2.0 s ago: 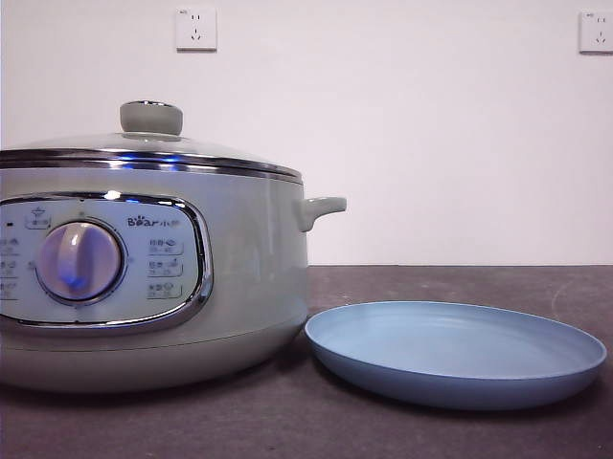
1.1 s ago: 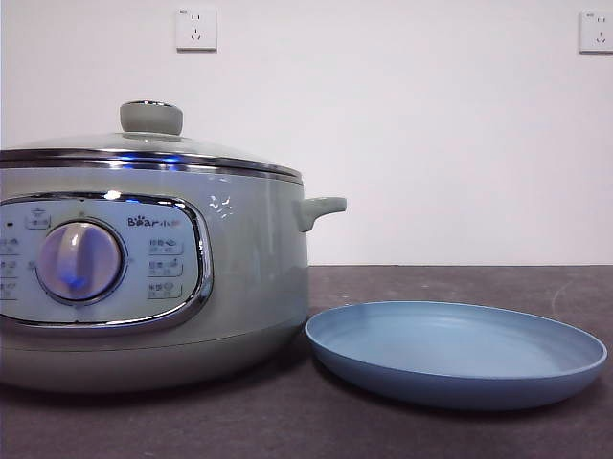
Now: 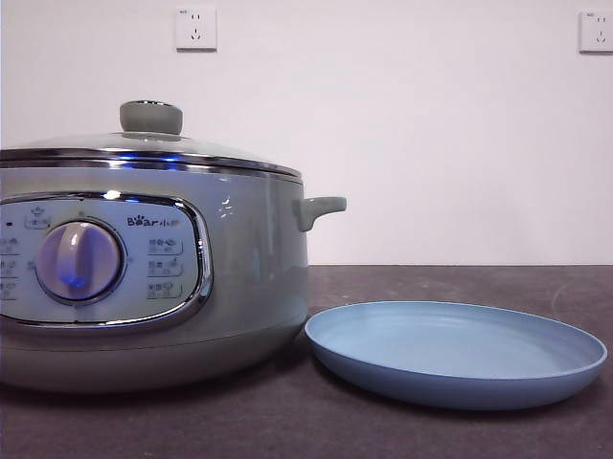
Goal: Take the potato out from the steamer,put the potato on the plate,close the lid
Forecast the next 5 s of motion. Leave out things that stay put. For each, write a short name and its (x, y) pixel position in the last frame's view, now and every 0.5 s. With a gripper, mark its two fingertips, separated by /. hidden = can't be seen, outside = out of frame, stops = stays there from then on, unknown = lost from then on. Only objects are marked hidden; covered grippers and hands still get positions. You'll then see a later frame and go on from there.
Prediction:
glass steamer lid with grey knob: (149, 147) (149, 147) (149, 147) (149, 147) (149, 147) (149, 147) (149, 142) (156, 7) hidden hidden hidden
left gripper: outside outside outside (120, 81)/(177, 58) (131, 124)/(191, 106) (128, 137)/(185, 130) (136, 126)/(184, 123) outside outside outside outside

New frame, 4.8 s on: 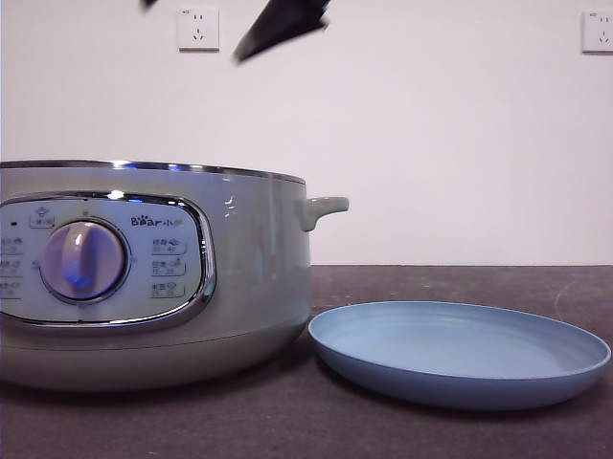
glass steamer lid with grey knob: hidden hidden hidden hidden hidden hidden hidden hidden hidden (153, 45) (149, 118)
orange-brown potato: hidden hidden (189, 190) hidden hidden (478, 213) (480, 287) (484, 330) stops
right gripper: (146, 7)/(238, 59) (123, 212)/(212, 221) (145, 192)/(192, 189) outside outside (425, 205)/(487, 203) (426, 280)/(484, 276) (419, 290)/(487, 291) (410, 249)/(492, 257) outside outside

